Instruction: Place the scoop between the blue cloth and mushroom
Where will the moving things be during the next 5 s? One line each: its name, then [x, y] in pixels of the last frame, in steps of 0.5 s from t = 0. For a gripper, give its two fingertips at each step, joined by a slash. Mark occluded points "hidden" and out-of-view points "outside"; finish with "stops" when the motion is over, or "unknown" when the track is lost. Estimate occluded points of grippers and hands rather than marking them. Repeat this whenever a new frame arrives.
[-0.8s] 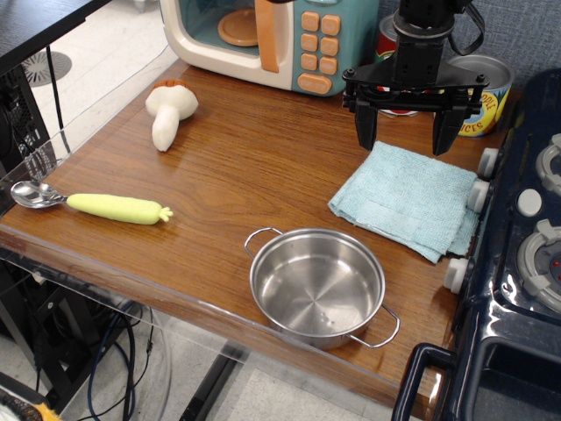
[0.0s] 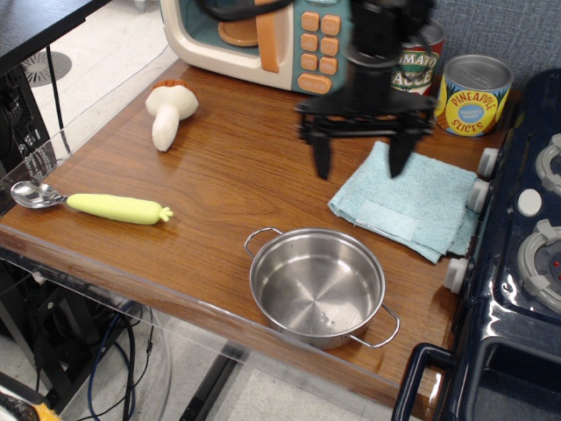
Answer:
scoop with green handle: [91, 203] [91, 203] [91, 203] [91, 203] [90, 200] [89, 196] [114, 168] [188, 118] [259, 97] [293, 112] [299, 123]
black robot gripper: [323, 178]/[394, 176] [249, 194]/[310, 181] [174, 210]/[226, 186] [99, 226]/[142, 191] [89, 225]/[123, 195] [95, 221]/[120, 199] [124, 191]/[144, 174] [197, 139]/[215, 123] [267, 117]/[282, 101] [301, 131]/[315, 115] [303, 144]/[325, 123]

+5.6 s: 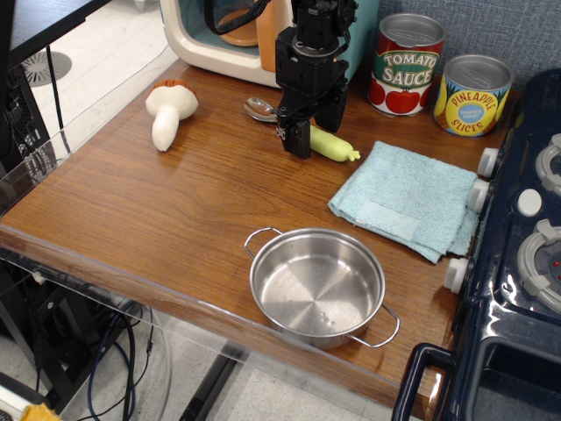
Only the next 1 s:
black robot gripper: [302, 158]/[333, 131] [296, 121]/[331, 91] [286, 94]/[324, 63]

